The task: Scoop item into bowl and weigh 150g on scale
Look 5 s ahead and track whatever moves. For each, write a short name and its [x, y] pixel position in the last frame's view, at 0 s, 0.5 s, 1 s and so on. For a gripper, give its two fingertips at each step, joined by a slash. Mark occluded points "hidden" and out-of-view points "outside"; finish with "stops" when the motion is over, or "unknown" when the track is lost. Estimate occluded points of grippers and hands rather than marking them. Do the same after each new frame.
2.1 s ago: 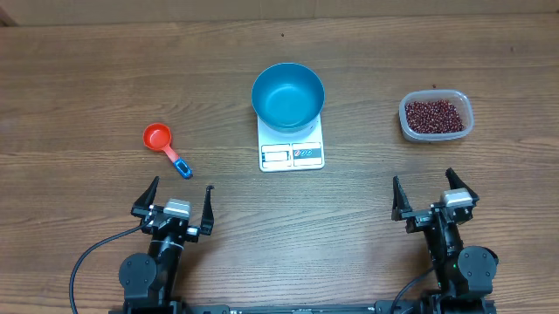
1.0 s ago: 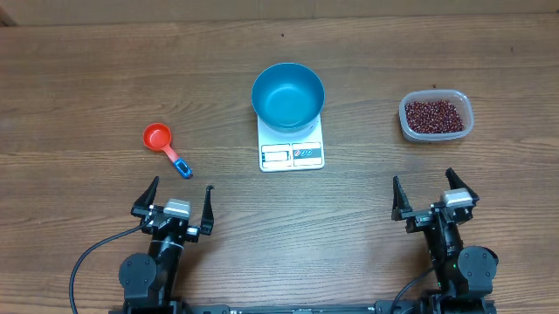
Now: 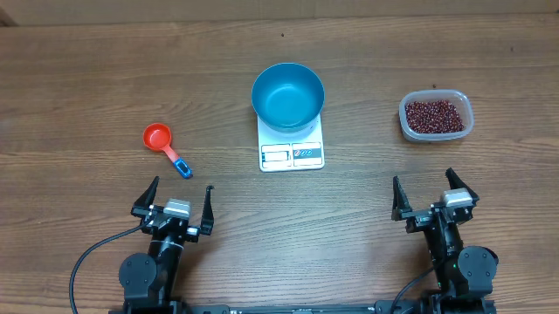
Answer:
red measuring scoop with blue handle: [165, 147] [165, 147] [165, 147] [165, 147] [165, 147] [165, 147] [165, 147] [167, 146] [172, 144] [197, 135] [246, 121]
robot's left gripper: [159, 179]/[207, 189] [159, 178]/[207, 188] [163, 176]/[211, 189] [160, 134]/[208, 148] [163, 128]/[206, 126] [125, 154]/[153, 139] [133, 151]/[153, 139] [145, 141]/[158, 134] [154, 139]/[155, 139] [160, 103]/[160, 103] [232, 98]/[232, 98]

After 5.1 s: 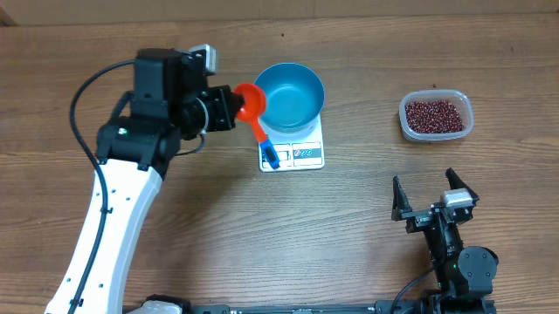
red measuring scoop with blue handle: [256, 119] [272, 118] [274, 98] [275, 99] [286, 113] [292, 117] [295, 118] [299, 119] [306, 130] [371, 129] [427, 135]
robot's left gripper: [241, 101]/[241, 101] [254, 100]/[254, 100] [254, 90]/[254, 90] [250, 99]/[250, 98] [262, 118]/[262, 118] [281, 124]/[282, 124] [281, 123]/[281, 123] [280, 123]/[281, 122] [260, 119]/[282, 106] [250, 68]/[280, 71] [265, 78]/[292, 87]
robot's right gripper: [397, 178]/[444, 170] [371, 195]/[401, 177] [365, 166]/[385, 145] [331, 126]/[337, 121] [300, 132]/[310, 132] [305, 128]/[310, 129] [307, 128]/[311, 129] [309, 129]/[309, 129] [313, 138]/[313, 138] [374, 128]/[374, 128] [432, 145]/[432, 145]

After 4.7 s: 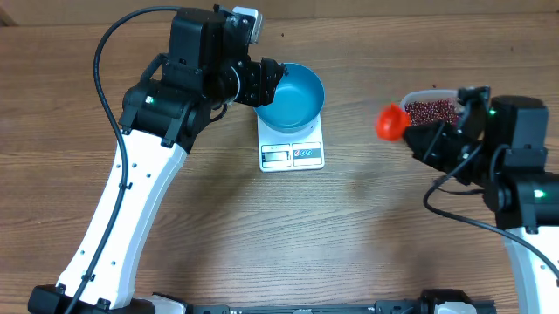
red measuring scoop with blue handle: [402, 127] [444, 140] [445, 143] stops
robot's left gripper: [250, 64]/[280, 71] [286, 106]/[304, 113] [304, 158]/[304, 158] [296, 156]/[296, 156] [295, 155]/[296, 155] [297, 149]/[297, 149] [295, 151]/[295, 151] [296, 150]/[296, 150] [296, 152]/[296, 152] stops
robot's right gripper: [406, 135]/[406, 135] [441, 145]/[441, 145] [441, 146]/[441, 146] [440, 146]/[440, 146] [440, 149]/[440, 149] stops

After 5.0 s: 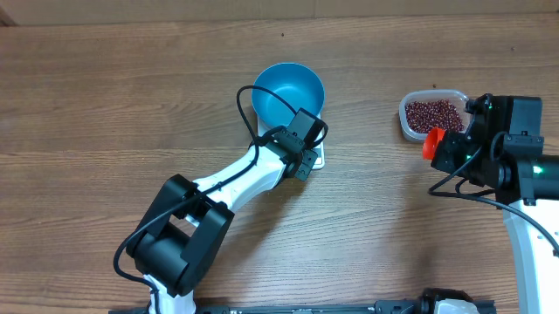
robot's left gripper: [295, 156]/[295, 156] [304, 135]/[304, 135] [298, 152]/[298, 152] [297, 151]/[297, 151] [296, 153]/[296, 153] [293, 158]/[293, 158] [297, 133]/[297, 133] [275, 137]/[275, 137] [248, 129]/[248, 129] [234, 123]/[254, 132] [220, 120]/[256, 137]

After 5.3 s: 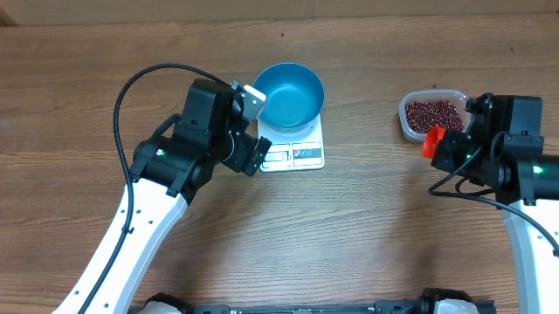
red measuring scoop with blue handle: [442, 146] [442, 146] [442, 146] [442, 146] [442, 146] [442, 146] [442, 146] [442, 146] [443, 139] [453, 94] [457, 106]
robot's right gripper: [440, 150]/[440, 150] [440, 150]/[440, 150] [440, 150]/[440, 150] [440, 150]/[440, 150] [440, 150]/[440, 150] [440, 150]/[440, 150] [440, 149]/[440, 149] [440, 150]/[440, 150] [438, 151]/[438, 151] [455, 92]/[455, 92] [465, 107]/[465, 107]

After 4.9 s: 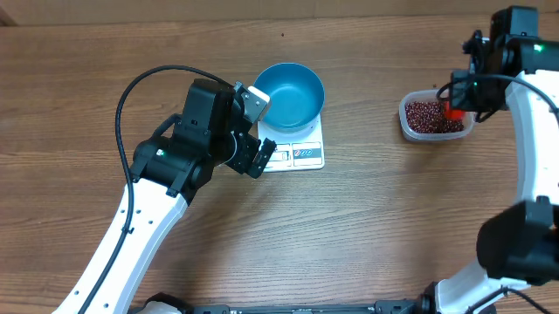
red measuring scoop with blue handle: [457, 105] [456, 116] [445, 116] [441, 118] [443, 117] [446, 113] [435, 108] [379, 100] [334, 98] [316, 99] [304, 99]
robot's right gripper: [460, 104]/[460, 104] [458, 114]/[458, 114] [434, 123]/[434, 123] [436, 123]/[436, 123] [441, 126]/[441, 126] [456, 125]/[456, 125] [441, 121]/[441, 121] [384, 114]/[384, 114] [343, 108]/[343, 108] [321, 108]/[321, 108] [310, 110]/[310, 110]

